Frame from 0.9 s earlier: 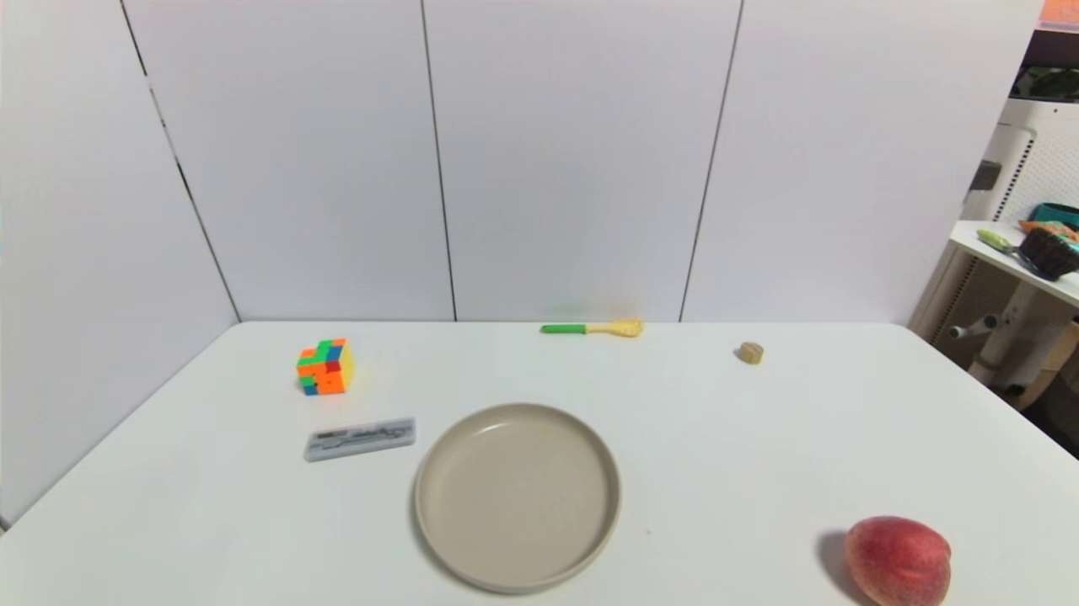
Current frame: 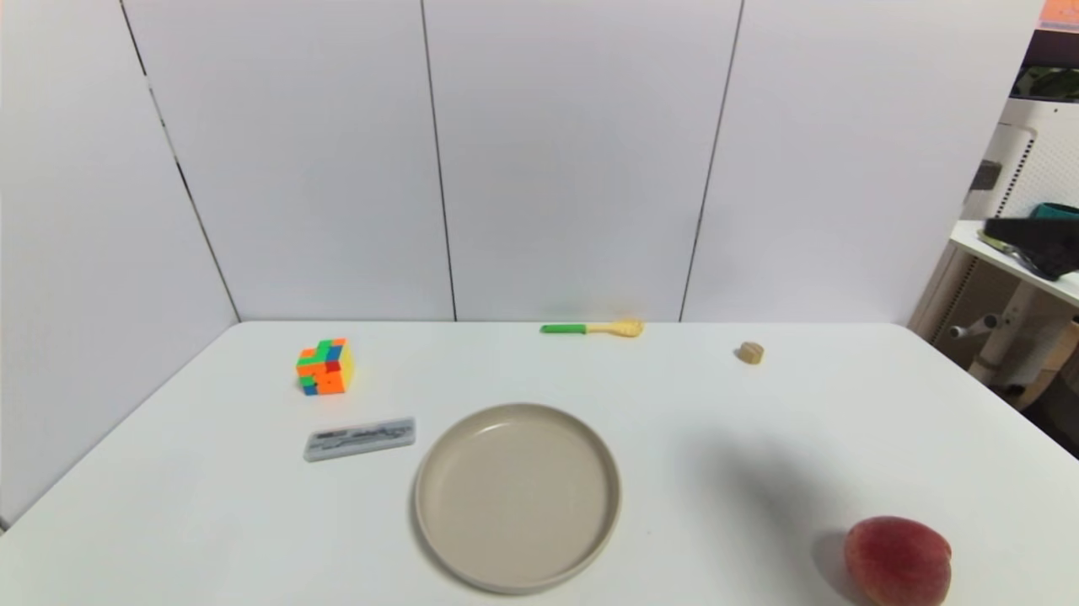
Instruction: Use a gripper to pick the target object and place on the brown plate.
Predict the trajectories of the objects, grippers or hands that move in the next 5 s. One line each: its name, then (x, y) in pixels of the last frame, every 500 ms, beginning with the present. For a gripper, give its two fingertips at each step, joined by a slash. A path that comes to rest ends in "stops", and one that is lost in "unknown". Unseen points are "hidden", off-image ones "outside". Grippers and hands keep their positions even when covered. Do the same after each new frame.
small round wooden piece: (750, 352) (750, 352) (750, 352) (750, 352) (750, 352) (751, 353) (754, 351) (751, 315) (697, 325) (607, 398) (566, 466)
black robot gripper: (985, 226)/(1022, 231) (880, 271)/(915, 272) (776, 317)/(809, 313) (719, 343)/(751, 338) (719, 348)/(752, 343) (729, 351)/(754, 347) (740, 349)/(757, 346) (736, 314)/(755, 309) (679, 326)/(701, 317) (587, 403)/(612, 388) (545, 460)/(573, 456)

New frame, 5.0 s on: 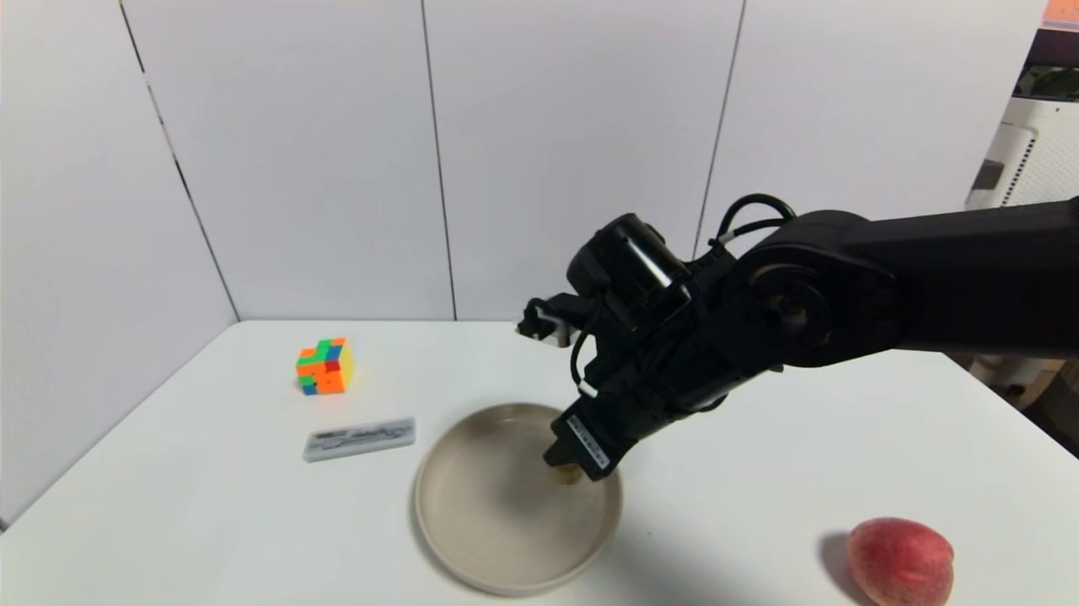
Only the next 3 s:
small round wooden piece: (566, 466) (576, 492) stops
black robot gripper: (545, 460)/(573, 456) (548, 445)/(599, 434) (763, 505)/(810, 495) (994, 569)/(1034, 562) outside outside outside

